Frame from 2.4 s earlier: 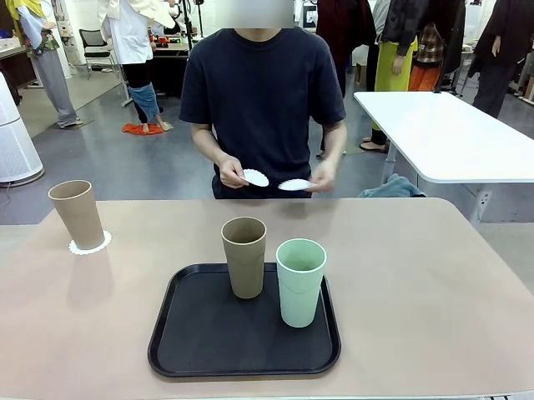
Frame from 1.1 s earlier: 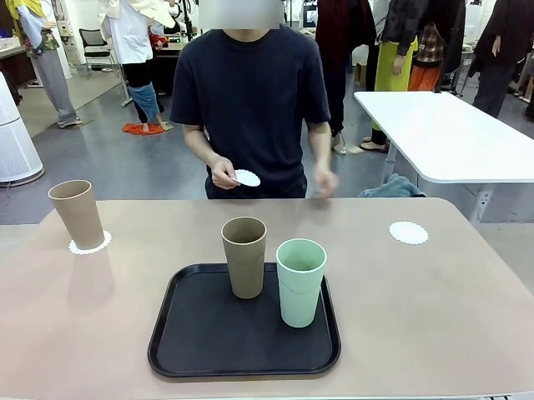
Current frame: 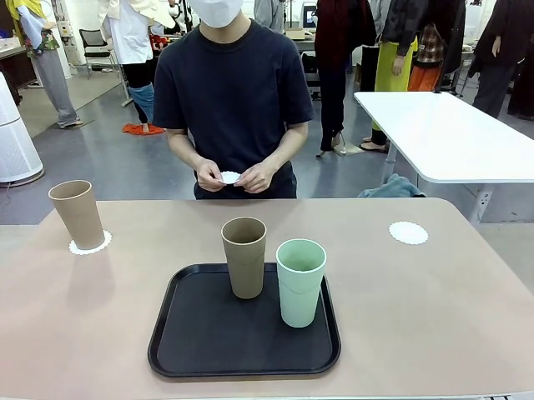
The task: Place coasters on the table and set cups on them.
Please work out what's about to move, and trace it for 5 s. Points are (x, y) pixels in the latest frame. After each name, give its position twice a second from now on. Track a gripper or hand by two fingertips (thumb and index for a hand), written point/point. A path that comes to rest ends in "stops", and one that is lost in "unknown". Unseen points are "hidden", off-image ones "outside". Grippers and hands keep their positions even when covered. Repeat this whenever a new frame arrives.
white scalloped coaster: (229, 177) (238, 177) (249, 176) (252, 174) stops
human hand on the left: (221, 178)/(225, 184) (231, 178)/(235, 183) (242, 177)/(246, 182) (245, 175)/(248, 181) stops
human hand on the right: (239, 178)/(234, 185) (249, 177)/(244, 184) (260, 176)/(255, 182) (262, 172)/(257, 179) (260, 172)/(261, 178) stops
robot's right gripper: outside (510, 133)/(491, 116) (450, 175)/(443, 198) (436, 207)/(435, 234) (430, 191)/(430, 214) (415, 146)/(429, 170) (380, 211)/(401, 241) (371, 233)/(386, 260) (373, 234)/(388, 261) (349, 241)/(361, 272) (322, 265)/(337, 297)

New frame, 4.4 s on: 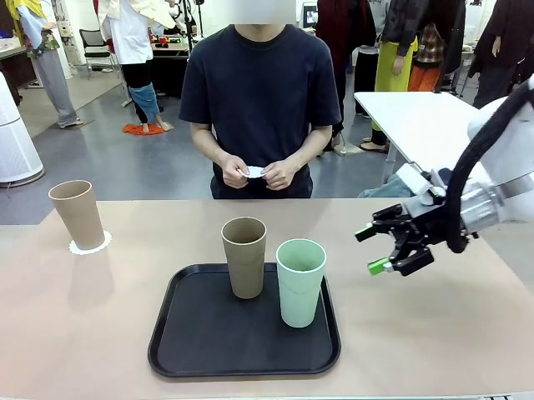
robot's right gripper: (358, 239)/(370, 268) (325, 261)/(339, 293) (321, 266)/(336, 296) (318, 266)/(334, 298) (309, 271)/(324, 301) (303, 271)/(320, 300) (299, 274)/(317, 304) (290, 280)/(308, 308) (283, 283)/(302, 312) (280, 288)/(293, 309) (280, 293)/(287, 304)

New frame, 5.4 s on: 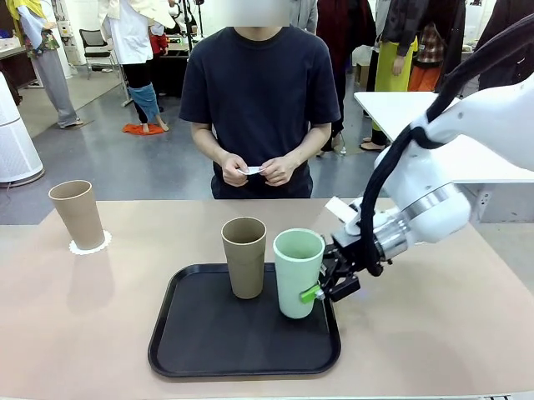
mint green cup: (298, 273) (360, 199) (370, 177) (370, 179) (432, 169) (460, 165) (449, 159) (447, 164) (428, 184) (420, 194) (415, 202)
robot's right gripper: (285, 273)/(299, 298) (341, 205)/(353, 228) (354, 182)/(366, 202) (356, 183)/(367, 202) (447, 177)/(453, 190) (442, 167)/(450, 179) (436, 164)/(443, 177) (435, 165)/(443, 178) (414, 188)/(421, 203) (409, 195)/(415, 209) (405, 204)/(411, 218)

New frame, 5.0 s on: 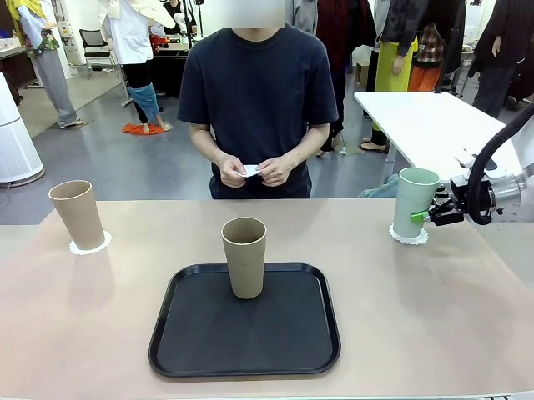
robot's right gripper: (405, 204)/(411, 218) (407, 204)/(413, 218) (407, 206)/(413, 220) (407, 207)/(414, 222) (408, 206)/(415, 222) (412, 214)/(421, 229) (418, 217)/(426, 231) (438, 207)/(446, 221) (478, 176)/(483, 186) (487, 153)/(479, 161) (479, 159)/(461, 174)

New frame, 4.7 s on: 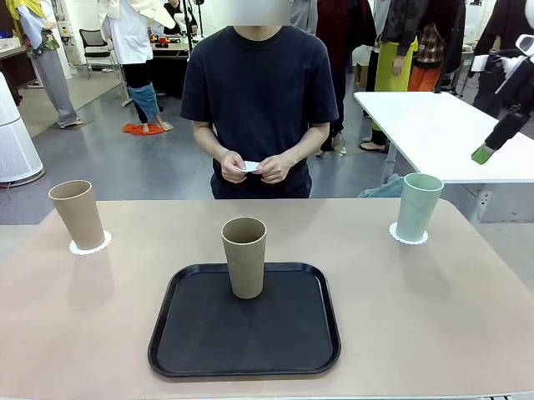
white scalloped coaster: (249, 167) (249, 167) (250, 168) (251, 169) (251, 170) (252, 170) (252, 170) (251, 169) (251, 175) (254, 211) (255, 231)
human hand on the left: (244, 168)/(246, 174) (244, 168)/(246, 174) (245, 169)/(247, 175) (246, 171)/(247, 177) (246, 172)/(248, 177) (247, 171)/(248, 177) (247, 171)/(249, 177) (247, 170)/(249, 176) (245, 170)/(248, 175) (238, 169)/(242, 176) (233, 170)/(239, 177)
human hand on the right: (258, 166)/(252, 173) (258, 167)/(253, 173) (258, 168)/(254, 174) (259, 170)/(255, 176) (259, 171)/(256, 177) (259, 170)/(257, 176) (259, 170)/(257, 176) (259, 169)/(256, 174) (259, 174)/(256, 180) (263, 205)/(266, 211) (262, 214)/(261, 222)
robot's right gripper: (490, 149)/(475, 162) (475, 162)/(456, 177) (481, 157)/(462, 172) (480, 157)/(461, 172) (483, 170)/(467, 178) outside outside outside stops

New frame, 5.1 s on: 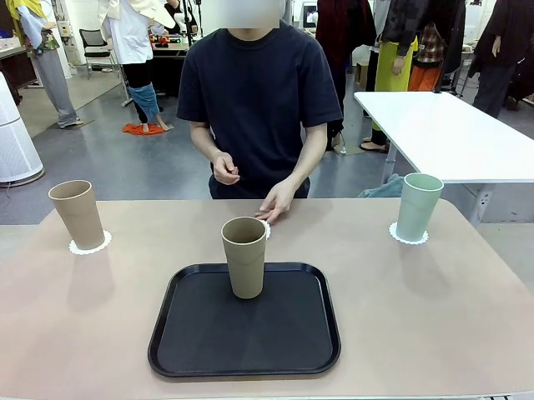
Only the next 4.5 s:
human hand on the left: (234, 170)/(239, 177) (243, 167)/(245, 174) (249, 163)/(255, 168) (257, 159)/(262, 165) (265, 155)/(269, 162) (273, 151)/(276, 159) (248, 174)/(248, 183) (223, 197)/(221, 208) (215, 206)/(211, 218) (217, 207)/(212, 218)
human hand on the right: (260, 210)/(256, 217) (295, 202)/(300, 213) (299, 202)/(301, 213) (303, 203)/(306, 214) (307, 204)/(310, 215) (311, 204)/(315, 216) stops
robot's right gripper: outside outside outside outside (441, 148)/(445, 166) (377, 229)/(390, 261) (380, 215)/(392, 246) (351, 228)/(366, 259) (311, 232)/(321, 260) (310, 232)/(318, 259)

